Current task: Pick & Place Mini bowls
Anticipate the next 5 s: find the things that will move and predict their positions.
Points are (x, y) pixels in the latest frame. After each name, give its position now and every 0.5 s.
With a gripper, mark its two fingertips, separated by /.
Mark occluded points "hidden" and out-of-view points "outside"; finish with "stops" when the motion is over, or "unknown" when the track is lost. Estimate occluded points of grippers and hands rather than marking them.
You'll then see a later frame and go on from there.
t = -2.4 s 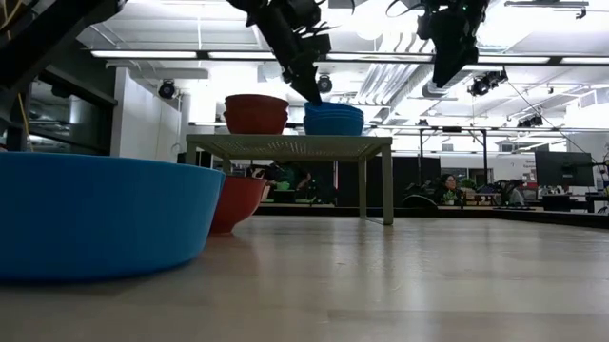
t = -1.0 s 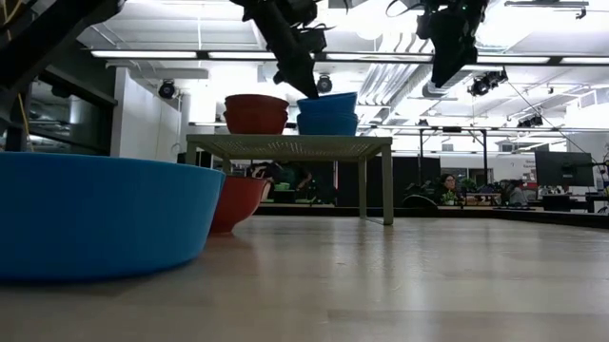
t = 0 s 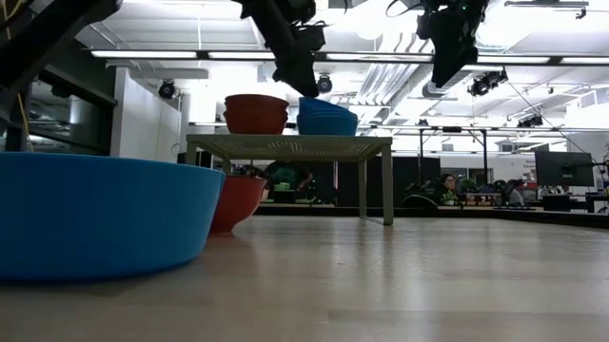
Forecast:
robot's left gripper: (310, 99)/(313, 96) (307, 100)/(308, 100) (311, 98)/(311, 98) (318, 93)/(318, 93) (310, 96)/(310, 96) (317, 103)/(317, 103) (315, 107)/(319, 102) (317, 89)/(320, 83) (272, 61)/(274, 56) (237, 27)/(239, 21) (218, 44)/(220, 31)

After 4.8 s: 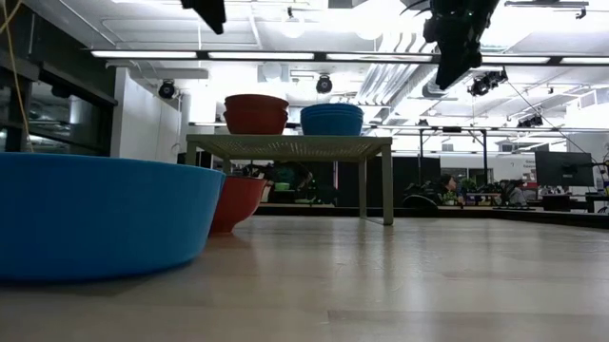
red mini bowl: (216, 203) (216, 203) (216, 203) (216, 203) (216, 203) (216, 203) (216, 203) (218, 204) (221, 205) (226, 200) (239, 176)
robot's left gripper: (219, 36)/(220, 26) (193, 64)/(195, 47) (125, 62)/(120, 42) (96, 74)/(89, 56) (90, 108)/(84, 97) (97, 104)/(93, 92) (95, 104)/(91, 93) (96, 104)/(92, 93) (95, 105)/(91, 94) (95, 104)/(91, 94) (103, 94)/(99, 82)
robot's right gripper: (437, 85)/(441, 90) (448, 76)/(452, 81) (475, 35)/(479, 45) (456, 53)/(460, 70) (418, 94)/(423, 115) (340, 126)/(353, 148) (270, 138)/(288, 156) (260, 182)/(280, 195) (259, 193)/(269, 200) (259, 192)/(259, 193) (274, 166)/(274, 166)

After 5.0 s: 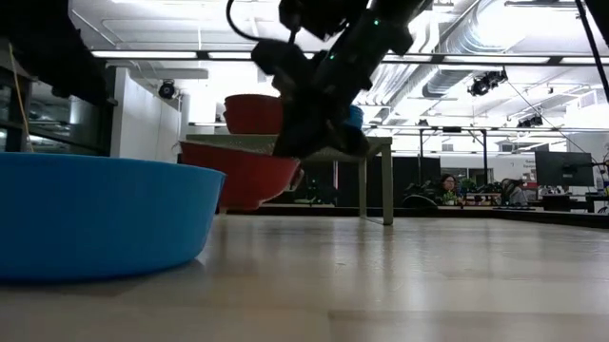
red mini bowl: (239, 176) (264, 51) (266, 61) (268, 70) (268, 80) (259, 88) (253, 92) (254, 103) stops
robot's left gripper: (103, 94)/(99, 82) (121, 73)/(119, 61) (128, 64)/(127, 51) (130, 63)/(132, 49) (132, 62)/(134, 48) (131, 62)/(133, 48) (131, 63)/(133, 49) (128, 65)/(129, 51) (127, 65)/(128, 51) (127, 65)/(128, 51) (97, 75)/(92, 58)
robot's right gripper: (274, 166)/(274, 166) (291, 73)/(291, 73) (301, 30)/(301, 30) (288, 67)/(288, 67) (290, 85)/(290, 85) (282, 91)/(282, 91) (277, 94)/(277, 94) (272, 91)/(275, 95) (269, 86)/(277, 96) (276, 77)/(284, 89) (310, 39)/(315, 50)

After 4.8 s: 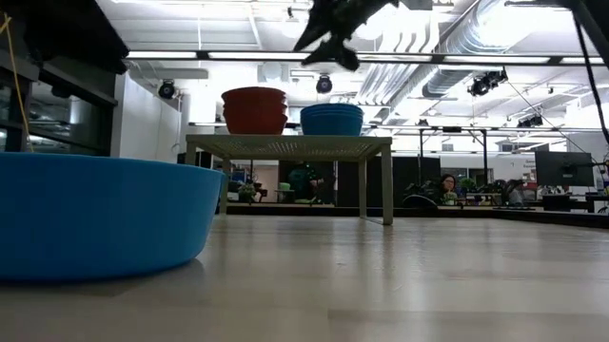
blue mini bowl: (72, 217) (72, 217) (72, 217) (72, 217) (72, 217) (79, 217) (141, 156) (284, 48) (348, 7) (345, 11) (349, 13)
robot's left gripper: (122, 68)/(123, 53) (100, 64)/(92, 41) (121, 135)/(113, 116) (86, 168)/(70, 149) (68, 172)/(54, 150) (49, 213)/(45, 196) (87, 193)/(87, 193) (290, 54)/(290, 54) (314, 9)/(314, 9) (318, 10)/(318, 10) (325, 7)/(325, 7)
robot's right gripper: (292, 52)/(298, 64) (352, 39)/(356, 48) (400, 30)/(402, 37) (465, 28)/(466, 41) (502, 46)/(499, 59) (502, 47)/(493, 58) (509, 42)/(496, 53) (475, 11)/(469, 22) outside outside outside

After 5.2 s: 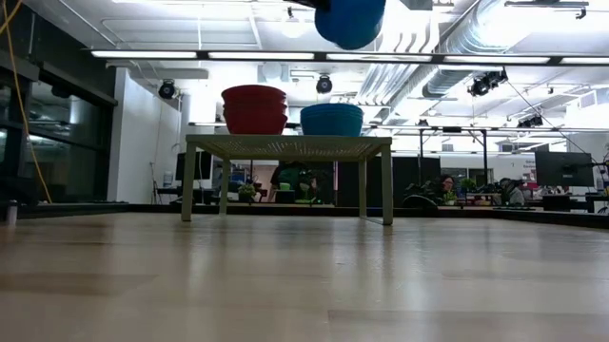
blue mini bowl: (350, 13) (353, 15) (357, 17) (357, 28) (355, 57) (346, 78) (334, 96) (330, 105) (329, 111) stops
robot's left gripper: (328, 6)/(328, 6) (330, 6)/(330, 6) (334, 1)/(339, 3) outside outside (228, 20)/(233, 22) (195, 32)/(201, 31) (187, 37)/(191, 36) (187, 38)/(191, 37) stops
robot's right gripper: outside (374, 3)/(378, 4) (377, 6)/(377, 6) (371, 23)/(371, 23) (372, 55)/(372, 55) (351, 83)/(351, 83) (344, 103)/(344, 103) (348, 121)/(348, 121) (348, 121)/(349, 121) (350, 108)/(358, 112) (363, 67)/(370, 73)

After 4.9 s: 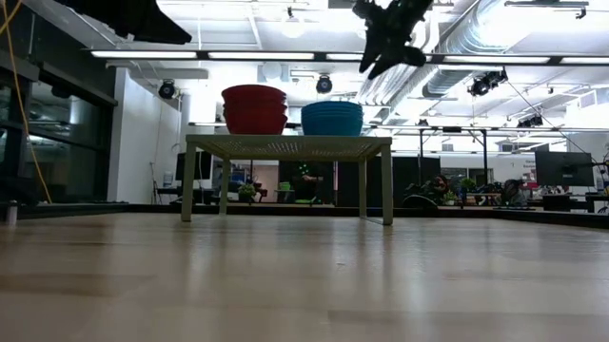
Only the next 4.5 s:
robot's left gripper: (186, 39)/(191, 38) (183, 58)/(183, 53) (143, 96)/(132, 83) (81, 98)/(55, 73) outside outside outside outside outside (12, 100)/(12, 100)
robot's right gripper: (360, 74)/(367, 80) (379, 58)/(385, 64) (395, 58)/(400, 62) (418, 67)/(423, 71) (446, 61)/(449, 67) (454, 49)/(455, 56) (455, 46)/(456, 53) (455, 47)/(456, 53) (461, 50)/(460, 56) (469, 55)/(468, 61)

